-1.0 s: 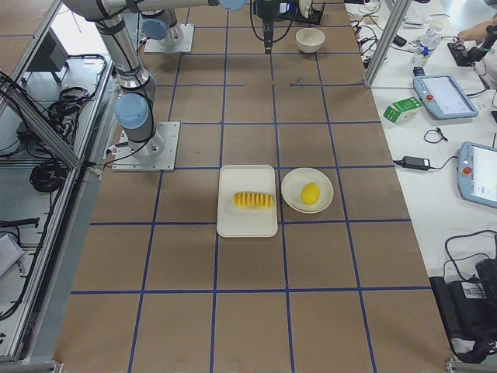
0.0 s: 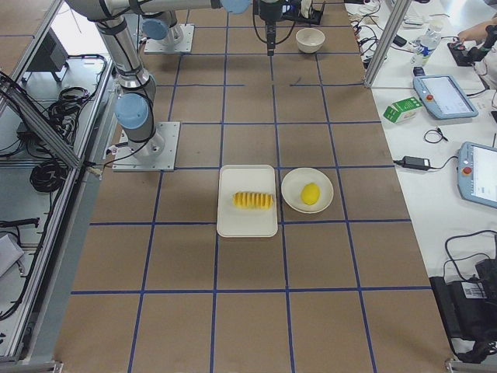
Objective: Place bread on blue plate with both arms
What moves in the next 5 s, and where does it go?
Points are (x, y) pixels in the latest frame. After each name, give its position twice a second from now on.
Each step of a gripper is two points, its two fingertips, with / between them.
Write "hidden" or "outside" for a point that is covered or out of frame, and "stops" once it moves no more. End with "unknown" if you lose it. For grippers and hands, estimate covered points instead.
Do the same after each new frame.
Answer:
yellow ridged bread: (253, 200) (253, 200) (253, 200) (253, 200) (253, 200) (253, 200) (253, 200) (253, 200) (253, 200) (256, 195) (260, 187)
blue plate: (274, 3) hidden hidden hidden hidden (274, 3) (274, 3) (272, 2) (269, 0) (269, 15) (270, 35)
right gripper: (270, 56)/(270, 53) (272, 72)/(272, 69) (275, 89)/(275, 85) (271, 115)/(271, 111) (262, 150)/(262, 145) (254, 183)/(254, 179) (255, 200)/(255, 191) (254, 204)/(254, 195) (253, 208)/(253, 197) (256, 202)/(256, 192) (260, 193)/(260, 184)

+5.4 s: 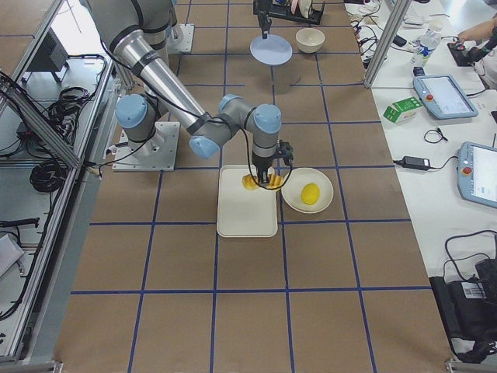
yellow ridged bread: (262, 182) (267, 154) (271, 125) (270, 101) (265, 81) (265, 76) (266, 73) (266, 78) (266, 82) stops
blue plate: (271, 50) (269, 63) (267, 76) (266, 82) stops
right gripper: (262, 186)/(262, 179) (267, 157)/(267, 151) (271, 129)/(271, 123) (270, 105)/(270, 99) (265, 84)/(265, 79) (265, 79)/(265, 74) (266, 76)/(266, 71) (274, 77)/(274, 72) (283, 78)/(282, 73) (275, 67)/(275, 62) (266, 59)/(266, 55)
left gripper: (265, 39)/(265, 35) (263, 52)/(263, 48) (262, 66)/(262, 62) (261, 69)/(261, 65) (261, 63)/(261, 59) (262, 54)/(262, 51) (262, 46)/(262, 42) (263, 40)/(263, 37) (264, 36)/(264, 32) (264, 31)/(264, 28) outside

